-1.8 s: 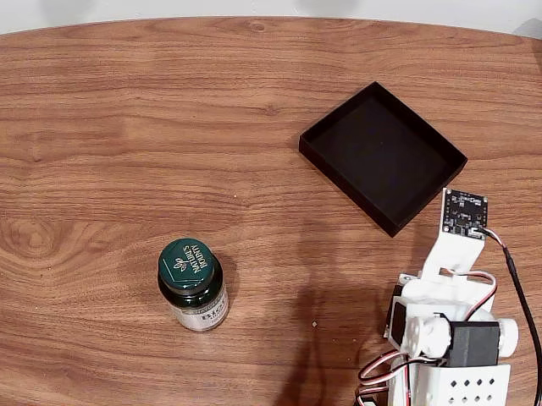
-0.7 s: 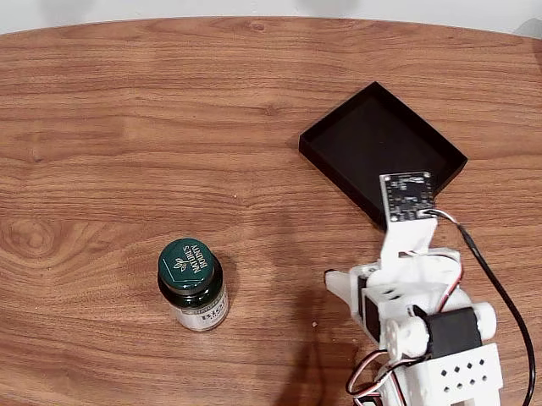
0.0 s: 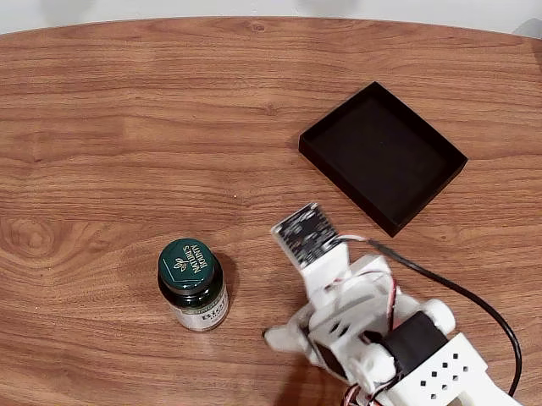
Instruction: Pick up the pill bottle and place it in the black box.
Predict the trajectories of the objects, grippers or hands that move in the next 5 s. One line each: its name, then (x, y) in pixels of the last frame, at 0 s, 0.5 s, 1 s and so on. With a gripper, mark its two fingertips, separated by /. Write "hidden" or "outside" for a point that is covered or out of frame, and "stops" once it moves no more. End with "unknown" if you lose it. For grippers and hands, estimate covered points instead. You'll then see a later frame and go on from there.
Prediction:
gripper: (268, 84)/(217, 113) (155, 175)/(116, 224) (143, 164)/(92, 227) (204, 108)/(125, 172) (218, 109)/(102, 198) (234, 102)/(105, 192) (223, 109)/(99, 199) (222, 113)/(102, 197) (233, 120)/(110, 200) (228, 136)/(112, 215) (219, 147)/(111, 222)

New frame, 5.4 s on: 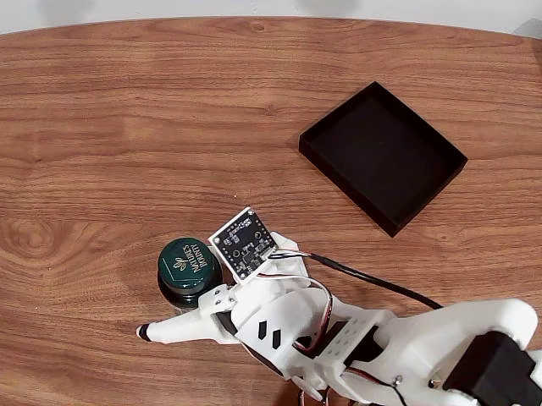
green pill bottle: (193, 286) (193, 283) (193, 280) (192, 277) (188, 262) (195, 237) (239, 160) (323, 93) (383, 84) (393, 96) (391, 107)
gripper: (217, 145)/(108, 219) (224, 149)/(122, 210) (245, 157)/(138, 210) (245, 156)/(146, 202) (245, 152)/(178, 183) (251, 136)/(183, 164) (298, 31)/(230, 46) outside outside outside (473, 7)/outside

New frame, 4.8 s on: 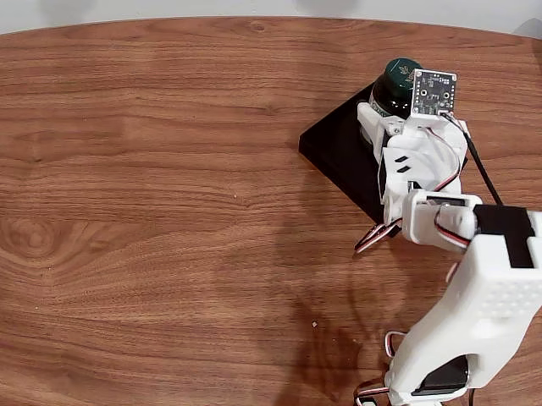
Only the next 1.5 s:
green pill bottle: (391, 107) (390, 110) (384, 118) (384, 118)
gripper: (472, 5)/outside (473, 8)/outside (465, 15)/(397, 6) (473, 17)/(384, 5)

